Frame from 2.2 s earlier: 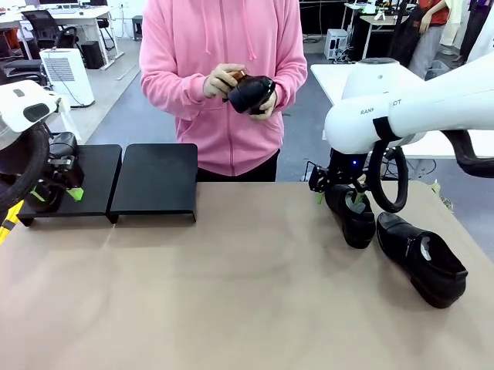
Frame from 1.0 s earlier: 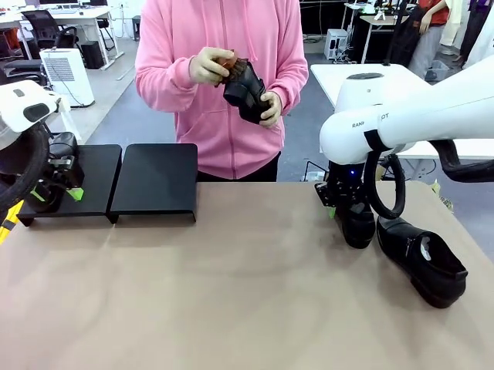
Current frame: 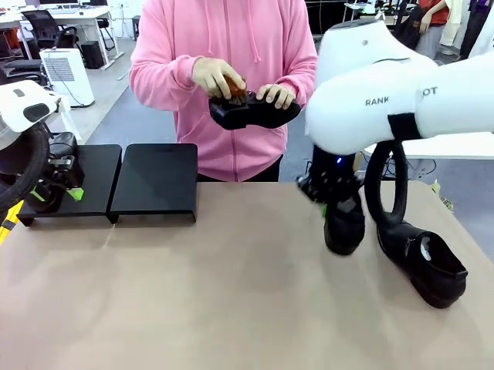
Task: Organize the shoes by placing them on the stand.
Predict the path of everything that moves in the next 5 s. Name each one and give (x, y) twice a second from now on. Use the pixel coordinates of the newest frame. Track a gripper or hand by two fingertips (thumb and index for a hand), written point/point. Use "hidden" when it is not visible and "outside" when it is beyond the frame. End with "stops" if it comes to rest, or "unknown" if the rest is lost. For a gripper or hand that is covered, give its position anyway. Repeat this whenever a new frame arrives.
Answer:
black leather shoe: (340, 212) (311, 251) (289, 276) (275, 286) (262, 298) stops
black leather shoe: (255, 111) (254, 113) (256, 115) (258, 114) (258, 112) (260, 104) (267, 89) (279, 76) (282, 70) (296, 67) (309, 67)
wooden shoe brush: (233, 89) (236, 98) (242, 99) (246, 94) (240, 98) (232, 92) (242, 77) (256, 68) (257, 63) (260, 71) (264, 76)
hand on the left: (244, 86)/(229, 97) (247, 93)/(233, 104) (253, 92)/(239, 103) (258, 86)/(243, 97) (250, 92)/(236, 101) (235, 86)/(228, 99) (241, 68)/(241, 86) (260, 56)/(258, 76) (261, 54)/(259, 75) (262, 64)/(261, 82) (266, 69)/(264, 87)
hand on the right: (268, 89)/(258, 98) (272, 89)/(261, 97) (275, 88)/(265, 97) (276, 88)/(267, 98) (277, 88)/(269, 98) (279, 86)/(275, 101) (283, 85)/(279, 105) (292, 85)/(279, 101) (294, 85)/(280, 93) (308, 89)/(288, 89) (318, 93)/(295, 85)
robot's left gripper: (78, 195)/(48, 195) (78, 195)/(48, 195) (78, 195)/(48, 195) (78, 195)/(48, 195) (78, 195)/(48, 195) (78, 195)/(48, 195) (78, 195)/(48, 195) (78, 195)/(48, 195) (81, 197)/(50, 197) (135, 229)/(103, 230) (162, 238)/(128, 245)
robot's right gripper: (325, 216)/(323, 216) (283, 281)/(281, 281) (282, 283)/(280, 283) (258, 300)/(256, 300) (248, 303)/(244, 303) (260, 299)/(231, 298) (273, 299)/(226, 296) (272, 300)/(226, 296) (275, 294)/(228, 291) (353, 242)/(298, 230) (400, 231)/(344, 209)

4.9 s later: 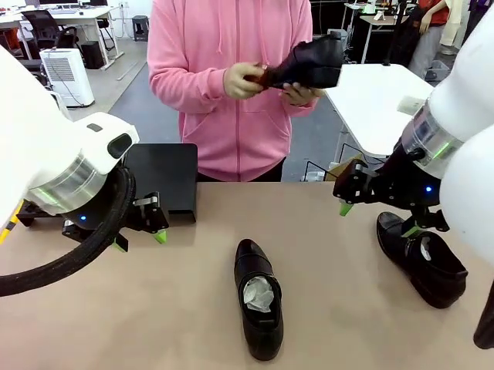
black leather shoe: (259, 299) (259, 299) (259, 299) (259, 299) (259, 299) (259, 299) (258, 299) (259, 299) (254, 277) (189, 209) (141, 163)
black leather shoe: (308, 66) (308, 74) (299, 84) (302, 90) (302, 90) (310, 81) (312, 78) (305, 69) (303, 63) (309, 70) (314, 82)
wooden shoe brush: (262, 77) (264, 82) (263, 86) (263, 92) (265, 89) (266, 85) (266, 85) (275, 71) (270, 78) (263, 85) (264, 93)
hand on the left: (264, 72)/(262, 89) (269, 70)/(265, 89) (274, 71)/(264, 88) (277, 77)/(266, 92) (277, 76)/(265, 91) (277, 73)/(268, 88) (276, 72)/(270, 87) (284, 63)/(281, 80) (272, 67)/(279, 82) (264, 71)/(266, 86) (270, 76)/(262, 93)
hand on the right: (319, 92)/(295, 85) (318, 92)/(305, 88) (316, 84)/(316, 93) (322, 79)/(326, 90) (323, 80)/(325, 92) (328, 78)/(331, 89) (325, 84)/(327, 95) (310, 89)/(299, 88) (314, 83)/(301, 78) (324, 80)/(322, 84) (327, 71)/(338, 88)
robot's left gripper: (162, 237)/(128, 245) (168, 243)/(134, 250) (229, 288)/(196, 296) (249, 299)/(216, 307) (254, 308)/(222, 314) (255, 317)/(224, 321) (253, 319)/(236, 321) (247, 319)/(245, 319) (246, 306)/(244, 306) (156, 206)/(154, 206) (118, 176)/(116, 176)
robot's right gripper: (401, 231)/(344, 209) (402, 231)/(345, 211) (434, 231)/(376, 207) (427, 232)/(369, 210) stops

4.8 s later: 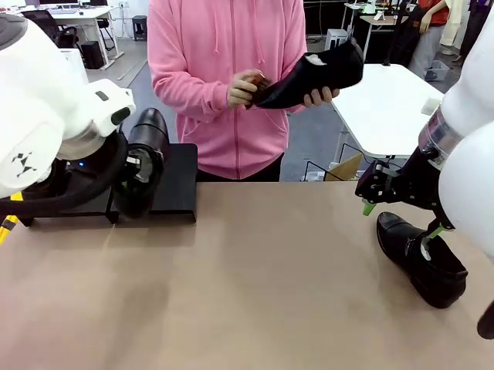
black leather shoe: (142, 163) (140, 163) (118, 152) (102, 146) (90, 148) (87, 156) (87, 163) (87, 170) stops
black leather shoe: (314, 77) (313, 90) (327, 77) (318, 80) (302, 98) (320, 124) (365, 148) (409, 172) (453, 242) (459, 257) (458, 257)
wooden shoe brush: (259, 89) (273, 98) (264, 99) (258, 98) (223, 116) (210, 128) (226, 127) (242, 126) (253, 134) (258, 136) (252, 136)
hand on the left: (261, 73)/(256, 89) (285, 80)/(269, 99) (272, 77)/(266, 92) (263, 84)/(266, 100) (223, 106)/(227, 123) (209, 118)/(211, 137) (225, 118)/(228, 137) (242, 117)/(245, 137) (255, 125)/(253, 145) (259, 128)/(257, 149) (253, 128)/(252, 149)
hand on the right: (330, 79)/(337, 90) (323, 59)/(340, 86) (324, 60)/(354, 86) (318, 79)/(328, 93) (303, 86)/(302, 111) (319, 102)/(321, 130) (360, 128)/(370, 144) (401, 155)/(418, 158) (435, 202)/(450, 210) (445, 209)/(461, 219) (414, 192)/(430, 197)
robot's left gripper: (122, 181)/(120, 181) (122, 182)/(120, 182) (103, 171)/(102, 171) (82, 161)/(80, 161) (73, 163)/(71, 163) (71, 174)/(70, 174) (73, 178)/(72, 178) (77, 176)/(64, 176) (80, 161)/(52, 160) (84, 171)/(56, 171) (84, 169)/(56, 169)

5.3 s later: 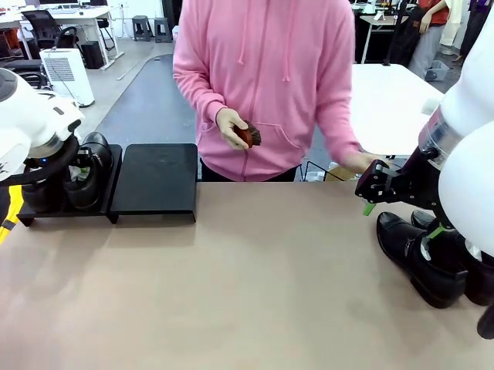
wooden shoe brush: (247, 135) (222, 123) (225, 122) (227, 120) (228, 119) (227, 120) (229, 119) (232, 119) (233, 120) stops
hand on the left: (247, 127)/(248, 147) (222, 115)/(225, 133) (221, 117)/(229, 134) (220, 119)/(234, 134) (219, 119)/(234, 136) (219, 114)/(228, 137) (225, 109)/(226, 134) (226, 110)/(228, 135) (227, 112)/(230, 137) stops
hand on the right: (370, 170)/(388, 167) (286, 173)/(292, 179) (285, 173)/(291, 179) (285, 173)/(289, 179) (283, 175)/(287, 181) (280, 178)/(286, 182) (283, 176)/(288, 181) stops
robot's left gripper: (84, 168)/(57, 168) (99, 146)/(70, 147) (127, 199)/(101, 200) (106, 206)/(79, 207) stops
robot's right gripper: (427, 232)/(369, 210) (427, 232)/(369, 210) (427, 232)/(369, 210) (429, 236)/(371, 214) outside/(431, 219) outside/(449, 225) outside/(443, 248) outside/(455, 264) outside/(456, 253) outside/(446, 253) (470, 252)/(427, 249)

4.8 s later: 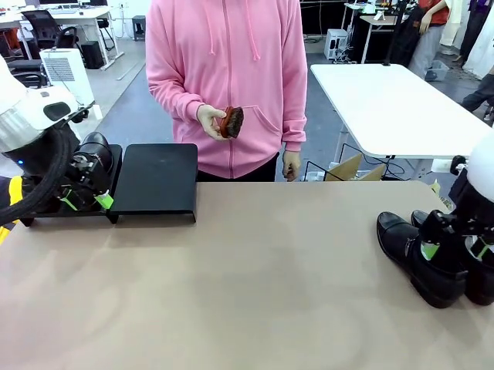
black leather shoe: (422, 260) (422, 260) (422, 260) (422, 260) (422, 260) (422, 260) (420, 258) (417, 257) (390, 253) (345, 251) (319, 259)
robot's right gripper: (476, 255)/(430, 253) (469, 245)/(439, 243) (471, 245)/(445, 243) (468, 247)/(442, 245) (463, 256)/(437, 254) (456, 265)/(433, 264) (447, 267)/(442, 267) (446, 266)/(444, 266) (437, 232)/(435, 232) (384, 246)/(382, 246) (314, 292)/(312, 292)

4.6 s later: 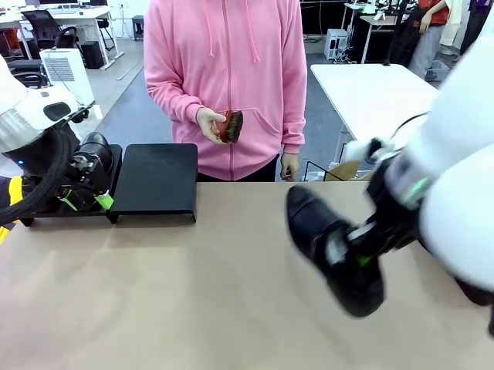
black leather shoe: (336, 251) (315, 261) (294, 272) (273, 282) stops
hand on the left: (225, 119)/(225, 143) (226, 120)/(225, 143) (226, 120)/(225, 144) (226, 120)/(225, 144) (226, 120)/(225, 145) (226, 121)/(228, 145) (223, 126)/(229, 146) (222, 129)/(230, 146) (224, 130)/(235, 145) (224, 128)/(236, 144) (221, 124)/(230, 140)
robot's left gripper: (108, 205)/(81, 205) (108, 205)/(82, 205) (108, 205)/(82, 205) (108, 205)/(82, 205) (108, 205)/(81, 205) (108, 205)/(81, 205) (108, 205)/(81, 205) (174, 248)/(149, 242) (247, 280)/(217, 275) (300, 268)/(268, 264) (327, 285)/(292, 282)
robot's right gripper: (363, 263)/(361, 263) (307, 288)/(305, 288) (289, 278)/(286, 278) (299, 275)/(277, 272) (318, 269)/(277, 260) (316, 271)/(275, 262) (315, 270)/(275, 261) (367, 236)/(326, 218) (397, 218)/(357, 195) (391, 220)/(351, 198) (391, 220)/(351, 198)

